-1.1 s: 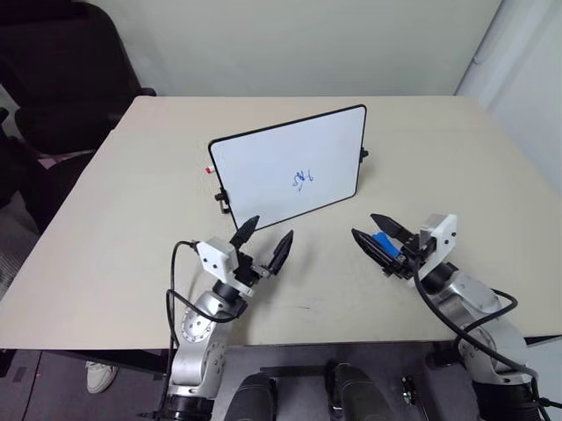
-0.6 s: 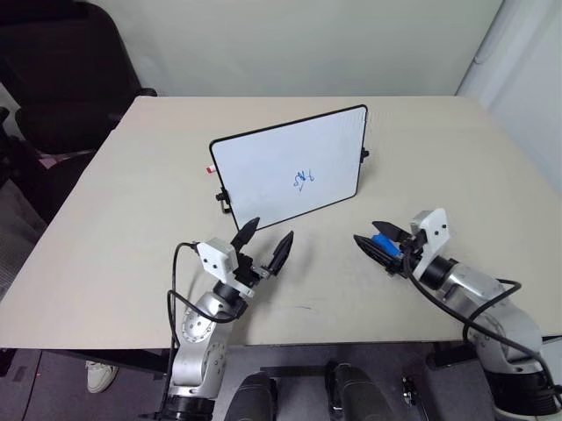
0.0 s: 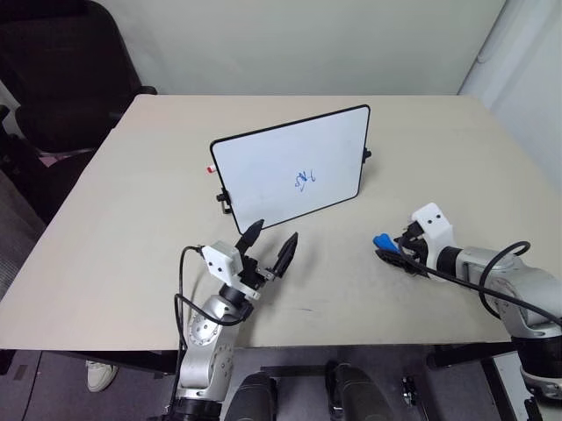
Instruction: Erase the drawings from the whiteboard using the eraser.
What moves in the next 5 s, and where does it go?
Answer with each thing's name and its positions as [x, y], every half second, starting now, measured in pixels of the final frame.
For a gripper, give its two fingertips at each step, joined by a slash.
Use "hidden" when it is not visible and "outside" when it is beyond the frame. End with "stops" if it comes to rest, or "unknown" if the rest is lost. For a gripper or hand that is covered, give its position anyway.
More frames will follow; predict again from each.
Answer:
blue eraser: [389, 247] [386, 247] [373, 245] [315, 197] [304, 181] [304, 180] [291, 186] [298, 186] [308, 180] [273, 179] [250, 181]
left gripper: [263, 219]/[297, 232] [263, 221]/[296, 233] [263, 223]/[296, 235] [256, 222]/[290, 234] stops
right gripper: [375, 251]/[395, 239] [377, 256]/[396, 245] [367, 250]/[382, 246] [310, 204]/[325, 199] [299, 188]/[314, 181] [299, 187]/[313, 180] [286, 193]/[299, 185] [292, 192]/[306, 185] [301, 186]/[315, 180] [267, 187]/[281, 179] [246, 189]/[259, 180]

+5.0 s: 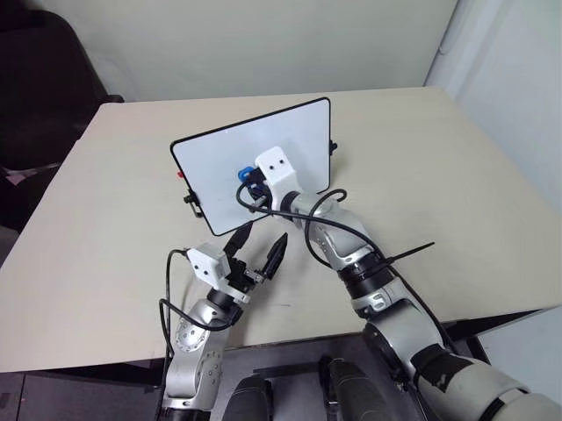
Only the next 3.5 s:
blue eraser: [250, 181] [296, 178] [283, 186] [254, 196] [244, 188] [292, 196] [341, 203] [387, 219]
right gripper: [246, 189]/[259, 180] [290, 184]/[304, 178] [277, 192]/[291, 185] [250, 203]/[262, 195] [240, 195]/[252, 186] [288, 203]/[301, 194] [336, 210]/[350, 203] [382, 226]/[397, 220]

